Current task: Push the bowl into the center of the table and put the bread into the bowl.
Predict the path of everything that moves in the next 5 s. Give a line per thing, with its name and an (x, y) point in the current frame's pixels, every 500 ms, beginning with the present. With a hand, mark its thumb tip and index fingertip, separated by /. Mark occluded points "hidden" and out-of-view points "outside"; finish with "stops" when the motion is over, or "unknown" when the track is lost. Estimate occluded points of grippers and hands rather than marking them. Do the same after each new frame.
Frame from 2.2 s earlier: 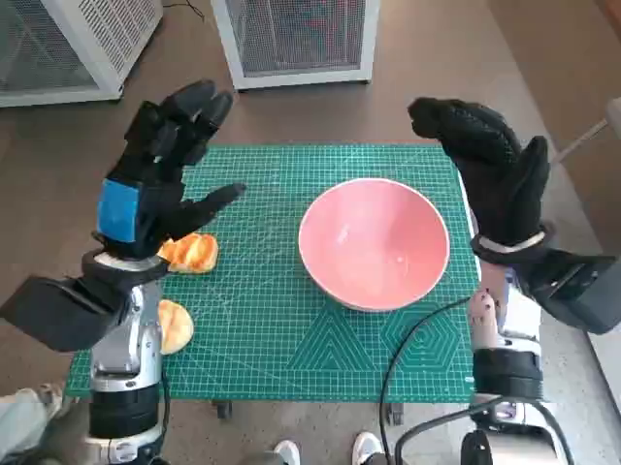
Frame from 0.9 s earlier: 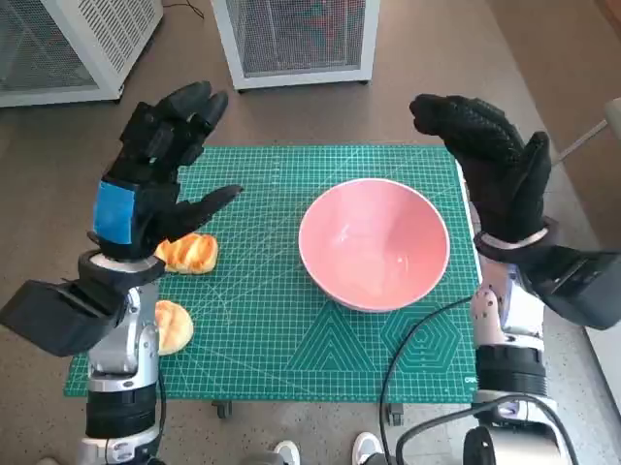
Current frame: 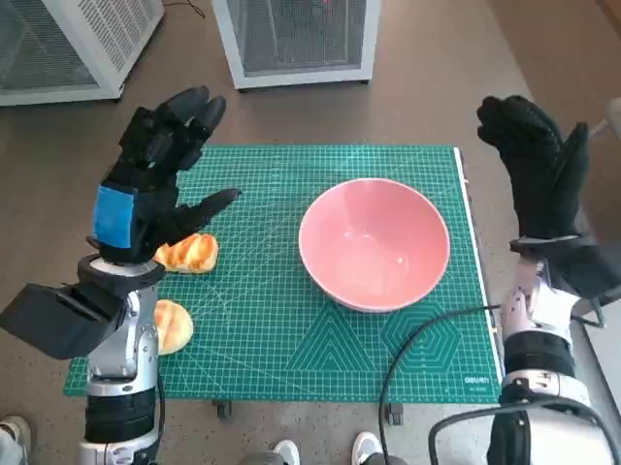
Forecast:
pink bowl: (374, 244) (374, 244) (371, 245) (360, 252) (344, 256) (323, 259) (309, 261) stops
left robot hand: (239, 192)/(206, 90) (242, 191)/(208, 90) (242, 195)/(207, 93) (237, 198)/(201, 96) (231, 199)/(192, 97) (224, 200)/(183, 99) (219, 201)/(178, 103) (211, 202)/(169, 105) (192, 208)/(150, 107) (169, 223)/(136, 117) (153, 275)/(159, 161)
right robot hand: (582, 125)/(487, 101) (544, 144)/(471, 132) (488, 166)/(431, 165) (460, 175)/(410, 179) (439, 173)/(390, 177) (415, 163)/(367, 170) (402, 156)/(355, 163) (422, 143)/(366, 146) (468, 130)/(387, 119) (510, 139)/(396, 108) (514, 147)/(399, 115)

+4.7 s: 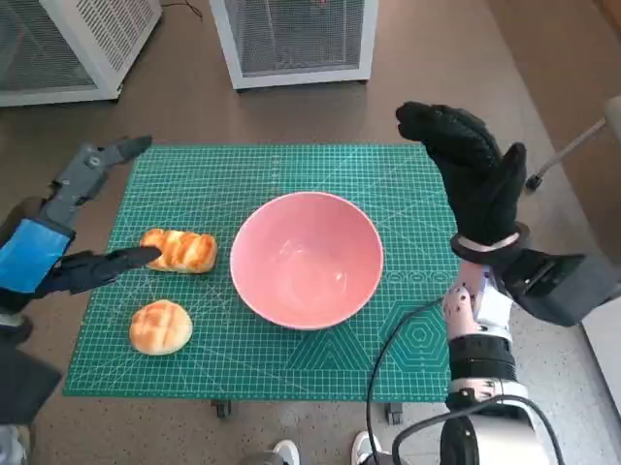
long striped bread: (180, 252) (180, 252) (180, 252) (180, 252) (180, 252) (180, 252) (180, 252) (180, 251) (175, 233) (192, 203) (259, 212)
left robot hand: (159, 253)/(150, 140) (148, 290)/(165, 174) (150, 281)/(175, 178) (159, 280)/(182, 190) (168, 279)/(189, 201) (174, 279)/(196, 214) (176, 276)/(198, 223) (177, 273)/(198, 225) (171, 257)/(196, 207) (181, 229)/(216, 176) (237, 234)/(283, 180)
right robot hand: (519, 145)/(402, 110) (511, 148)/(397, 117) (514, 145)/(399, 116) (515, 146)/(399, 118) (515, 148)/(400, 121) (516, 149)/(400, 122) (517, 152)/(402, 125) (518, 156)/(403, 128) stops

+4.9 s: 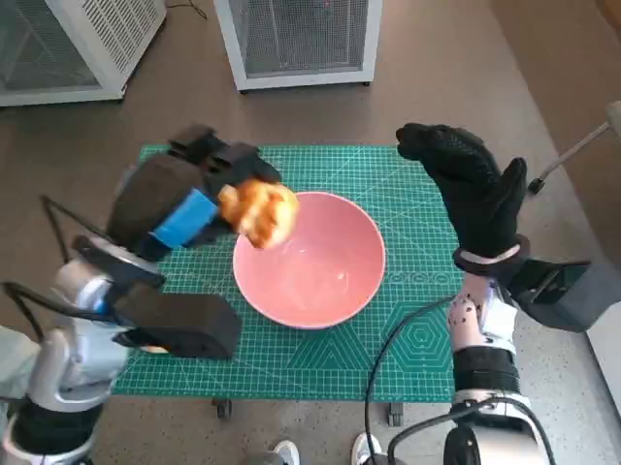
long striped bread: (255, 207) (276, 228) (298, 250) (300, 274) stops
left robot hand: (233, 231)/(278, 177) (252, 246)/(304, 191) (272, 261)/(329, 205) (266, 273)/(323, 189) (219, 287)/(254, 172) (158, 328)/(179, 200) (147, 377)/(181, 256) (154, 377)/(184, 264) (158, 374)/(183, 271) (160, 365)/(179, 276) (164, 359)/(180, 287)
right robot hand: (519, 160)/(402, 132) (523, 161)/(405, 132) (526, 162)/(408, 133) (525, 164)/(408, 135) (523, 166)/(406, 137) (523, 166)/(406, 139) (522, 167)/(405, 139) (521, 168)/(404, 141) (521, 169)/(404, 142) stops

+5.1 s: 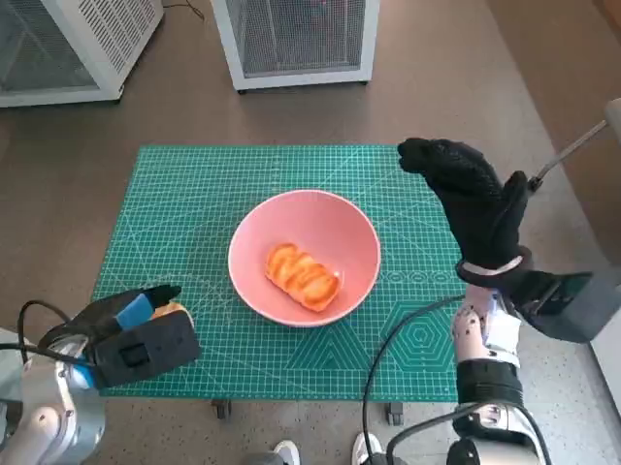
round bread bun: (162, 327) (162, 328) (155, 319) (172, 276) (209, 238) (265, 231) (298, 241) (310, 252) (314, 248) (319, 245) (322, 243)
left robot hand: (165, 357)/(180, 290) (165, 353)/(184, 299) (157, 344)/(180, 294) (167, 301)/(194, 248) (205, 262)/(232, 210) (257, 253)/(291, 207) (281, 255)/(321, 198) (279, 255)/(313, 181) (265, 242)/(277, 156) (252, 230)/(242, 132) (236, 210)/(210, 101)
right robot hand: (519, 173)/(404, 147) (520, 173)/(405, 147) (519, 172)/(403, 148) (518, 173)/(403, 148) (519, 171)/(404, 148) (519, 176)/(404, 152) (521, 180)/(406, 154) (523, 180)/(407, 154) (523, 177)/(406, 151) (522, 173)/(405, 148) (528, 142)/(402, 117)

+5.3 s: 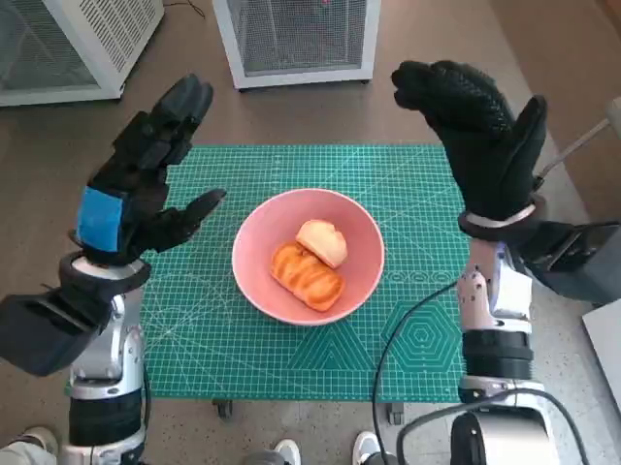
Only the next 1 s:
left robot hand: (224, 192)/(195, 77) (223, 176)/(203, 63) (229, 154)/(212, 36)

